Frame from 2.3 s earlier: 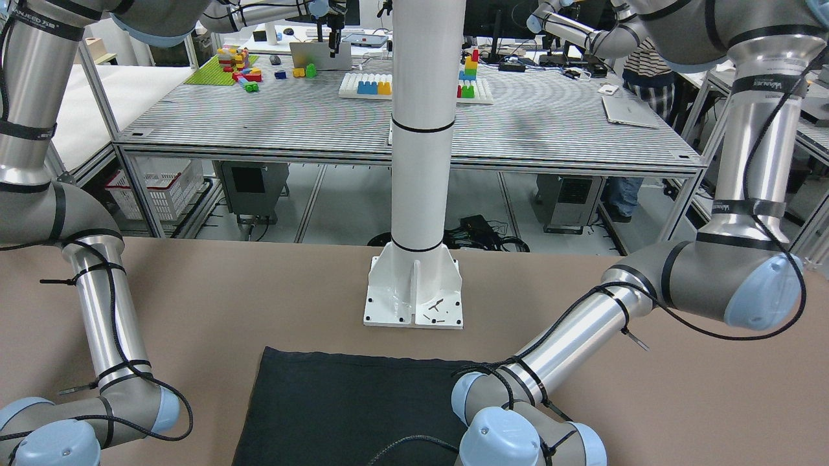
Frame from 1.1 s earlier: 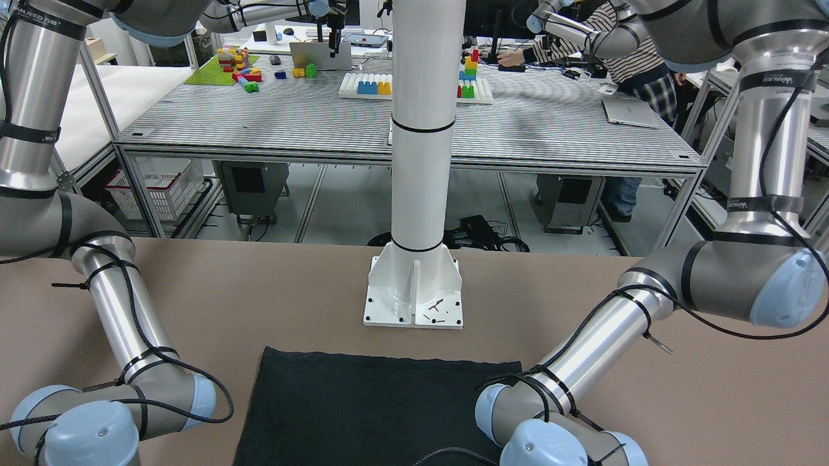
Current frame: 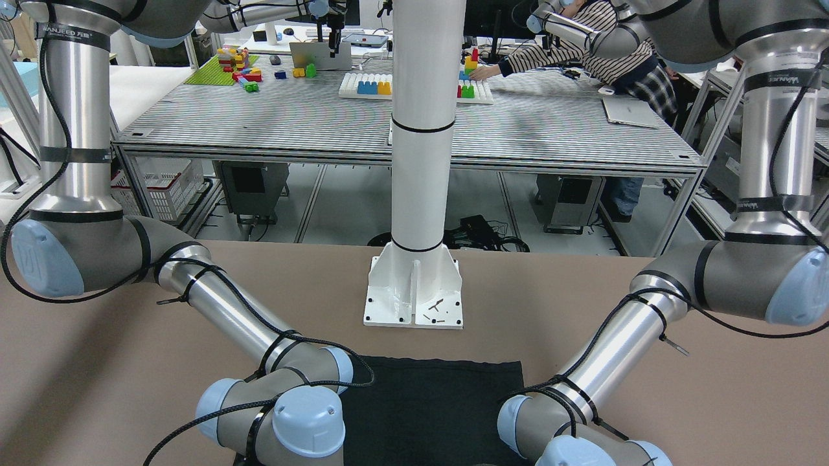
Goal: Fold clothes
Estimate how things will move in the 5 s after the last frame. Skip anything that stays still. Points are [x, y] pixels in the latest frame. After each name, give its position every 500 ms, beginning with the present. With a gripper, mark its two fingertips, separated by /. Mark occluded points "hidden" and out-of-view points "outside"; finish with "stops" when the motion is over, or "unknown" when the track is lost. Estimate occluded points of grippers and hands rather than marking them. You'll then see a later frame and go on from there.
left gripper: outside outside outside outside [277, 364]/[307, 369] [271, 354]/[299, 358] [264, 344]/[291, 348] [264, 344]/[291, 348] [264, 344]/[291, 348] [265, 348]/[287, 351] [267, 353]/[281, 355]
right gripper: outside outside outside outside [464, 362]/[495, 368] [482, 362]/[512, 364] [499, 361]/[528, 361] [506, 364]/[525, 365] [513, 367]/[522, 368] stops

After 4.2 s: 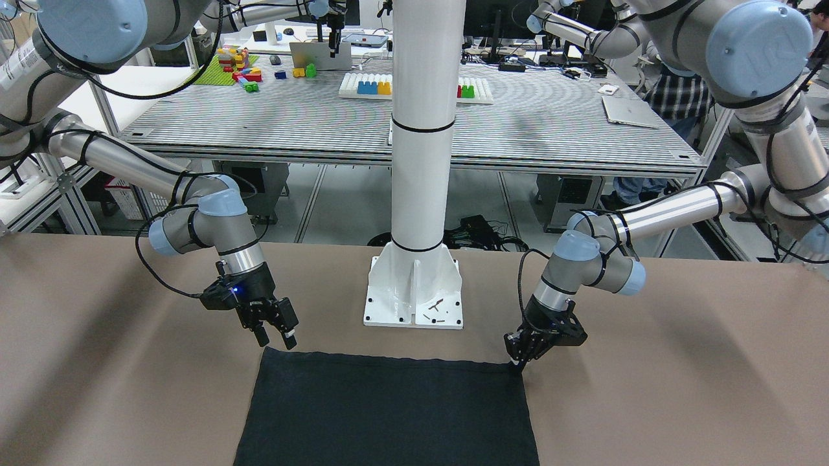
black T-shirt: [387, 413] [387, 413] [387, 413] [387, 412] [387, 408] [389, 400] [396, 379] [403, 358] [401, 378] [397, 404] [394, 423]
left gripper: [264, 344]/[291, 348] [266, 349]/[286, 352] [268, 354]/[280, 356] [270, 357]/[275, 358] [270, 344]/[275, 345] [273, 325]/[277, 325] [282, 287]/[285, 286] [290, 248]/[293, 247] [270, 287]/[274, 285] [247, 337]/[251, 335] [229, 373]/[234, 370]
right gripper: [516, 368]/[521, 369] [514, 366]/[519, 367] [513, 364]/[517, 365] [511, 361]/[515, 362] [508, 351]/[512, 353] [506, 334]/[510, 336] [511, 295]/[515, 297] [516, 256]/[519, 258] [534, 316]/[538, 319] [553, 388]/[559, 392] [567, 441]/[574, 445]

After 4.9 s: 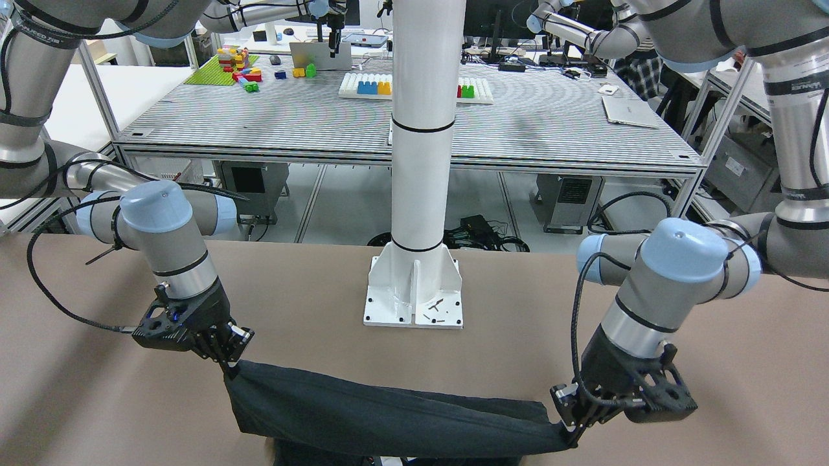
black T-shirt: [394, 422] [393, 426] [393, 430] [392, 435] [392, 435] [392, 435] [392, 435] [392, 435] [392, 435] [381, 434] [370, 434]
right gripper: [567, 441]/[574, 445] outside outside outside outside [550, 454]/[597, 464] [546, 446]/[579, 454] [542, 437]/[561, 443] [538, 429]/[543, 432] outside outside

